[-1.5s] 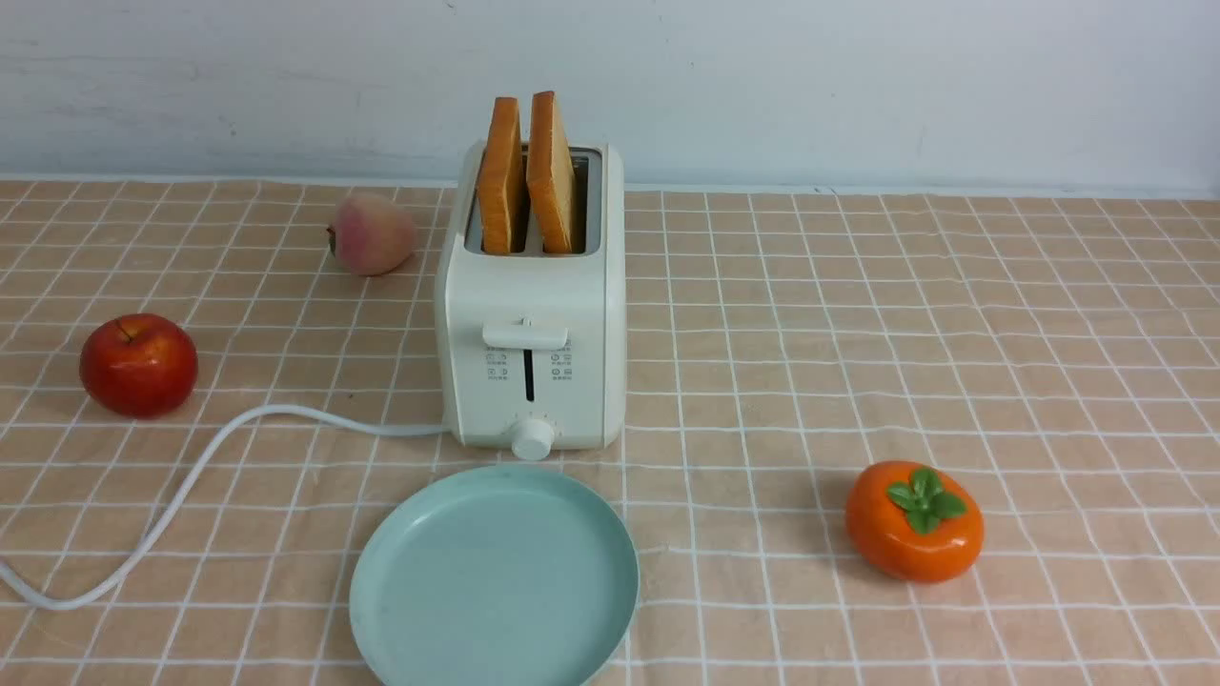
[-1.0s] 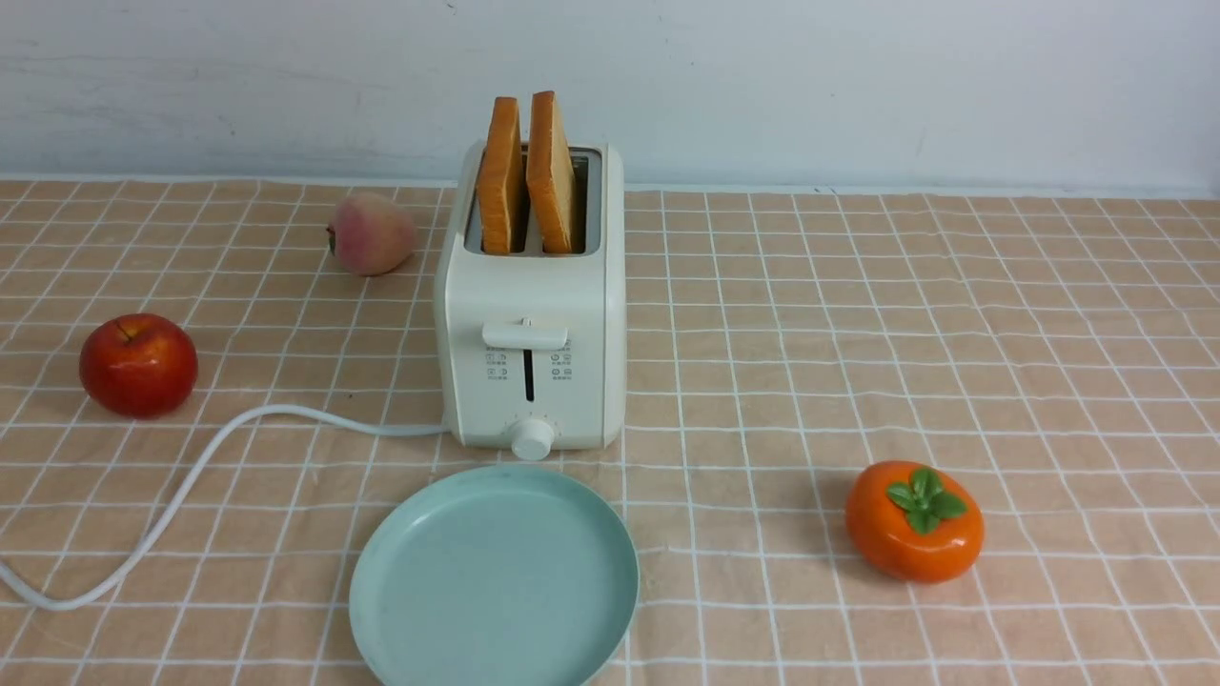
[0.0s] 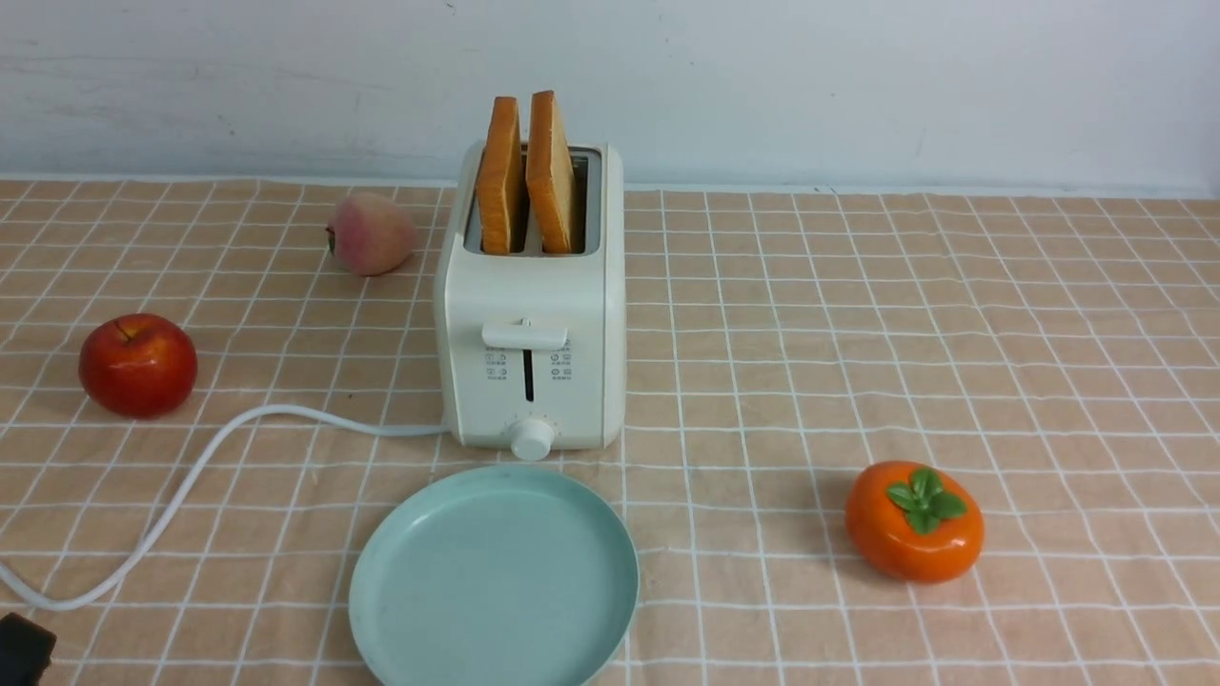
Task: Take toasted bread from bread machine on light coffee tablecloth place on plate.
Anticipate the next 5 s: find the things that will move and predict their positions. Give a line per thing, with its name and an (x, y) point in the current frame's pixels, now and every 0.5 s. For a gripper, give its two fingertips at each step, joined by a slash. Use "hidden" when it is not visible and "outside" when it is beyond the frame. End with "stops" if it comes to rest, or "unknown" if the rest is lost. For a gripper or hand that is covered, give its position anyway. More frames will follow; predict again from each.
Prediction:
toasted bread slice: (501, 177) (501, 177) (501, 177) (501, 177) (501, 177) (496, 155) (469, 136) (456, 433) (540, 547) (548, 553) (507, 575)
robot's left gripper: outside/(15, 643) outside (128, 537)/(128, 537) (366, 330)/(366, 330) (461, 175)/(516, 174) (479, 183)/(512, 182) outside (391, 396)/(403, 397) (497, 497)/(507, 496) (483, 526)/(506, 527) (273, 541)/(298, 539)
robot's right gripper: outside outside outside outside outside (1112, 658)/(1114, 658) (1108, 648)/(1113, 649) (1107, 652)/(1114, 653) (1107, 661)/(1115, 662) (1103, 661)/(1111, 663) (1076, 304)/(1083, 307)

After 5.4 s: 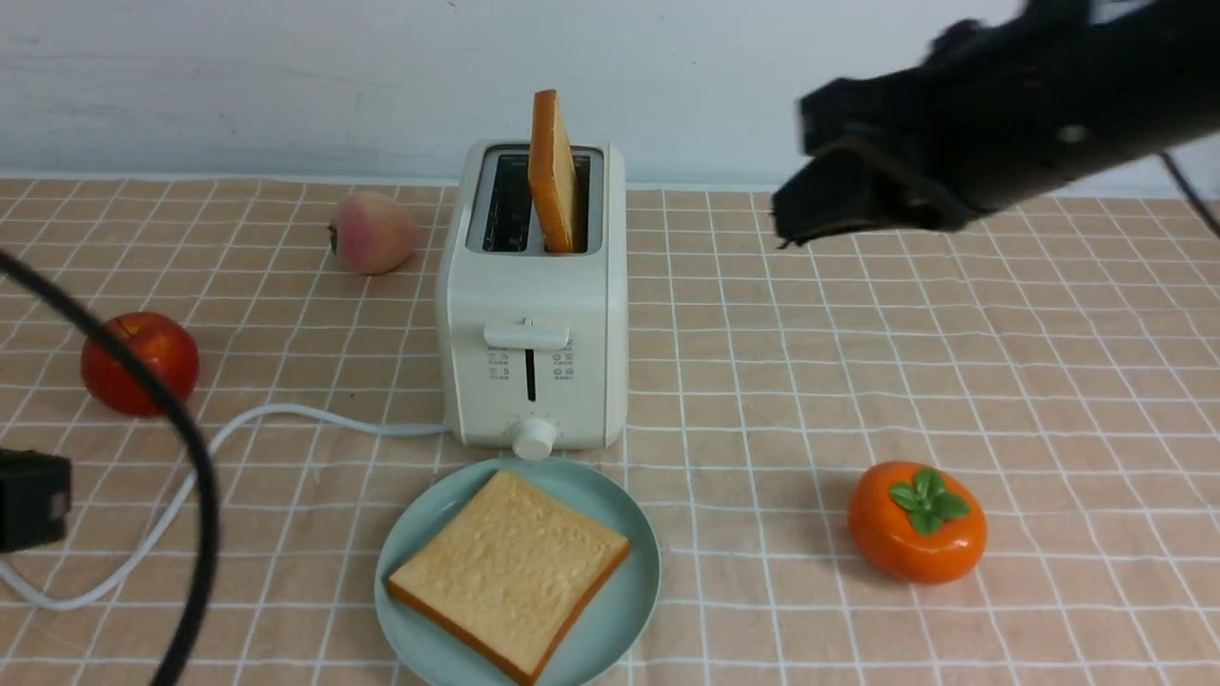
toasted bread slice: (507, 575) (507, 575) (507, 575) (507, 575) (507, 575) (452, 587) stops
toasted bread slice: (551, 173) (552, 173) (577, 123) (660, 126) (496, 478) (471, 558) (489, 570) (499, 577) stops
light blue plate: (517, 574) (517, 574) (517, 574) (517, 574) (517, 574) (463, 581) stops
robot's left gripper: (51, 484)/(51, 484) outside outside outside outside outside outside (87, 616)/(87, 616) (85, 561)/(85, 561) stops
robot's right gripper: (770, 214)/(782, 215) (527, 144)/(602, 149) (582, 139)/(598, 138) outside (535, 434)/(550, 433) (515, 525)/(534, 528) (666, 402)/(723, 400) (1138, 167)/(1138, 167) outside outside outside

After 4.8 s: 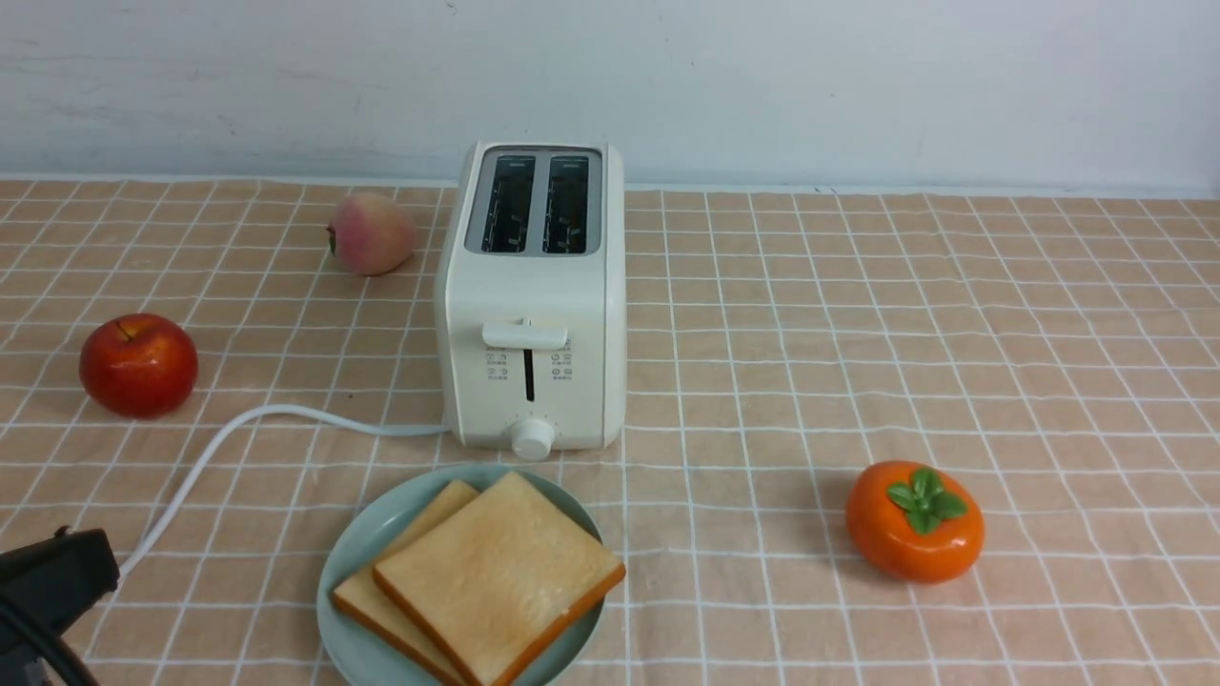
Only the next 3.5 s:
robot's left gripper: (84, 557)/(84, 557) (13, 604)/(14, 604) outside outside stops

